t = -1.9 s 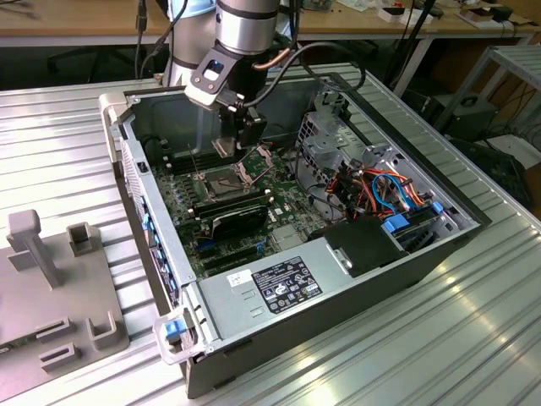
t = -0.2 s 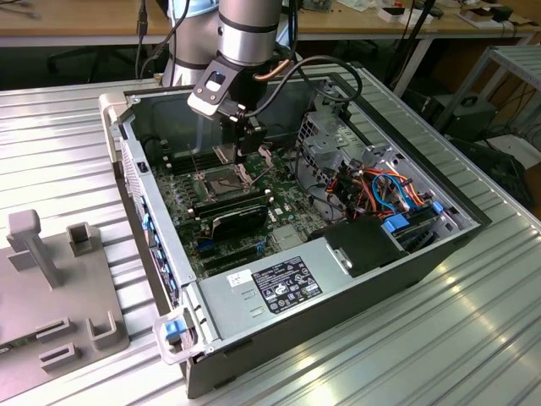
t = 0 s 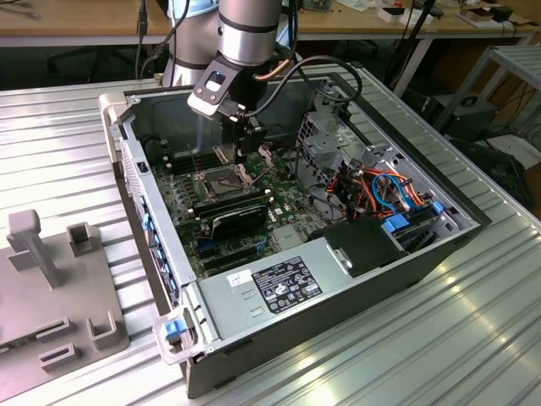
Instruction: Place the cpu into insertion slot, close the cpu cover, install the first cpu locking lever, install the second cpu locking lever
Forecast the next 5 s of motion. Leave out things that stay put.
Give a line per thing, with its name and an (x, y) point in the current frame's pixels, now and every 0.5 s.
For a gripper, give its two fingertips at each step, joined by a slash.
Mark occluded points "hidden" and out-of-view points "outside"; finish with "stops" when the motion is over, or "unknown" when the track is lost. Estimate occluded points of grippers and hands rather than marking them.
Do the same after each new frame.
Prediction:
square silver CPU: (227, 153) (227, 154) (226, 158) (226, 163) (226, 166) (226, 168) (226, 170) (225, 172) stops
gripper: (240, 160)/(229, 143) (240, 160)/(229, 143) (239, 164)/(228, 147) (238, 169)/(228, 152) (237, 171)/(227, 155) (237, 172)/(227, 155) (237, 174)/(226, 158) (235, 178)/(225, 161) (234, 180)/(224, 164) stops

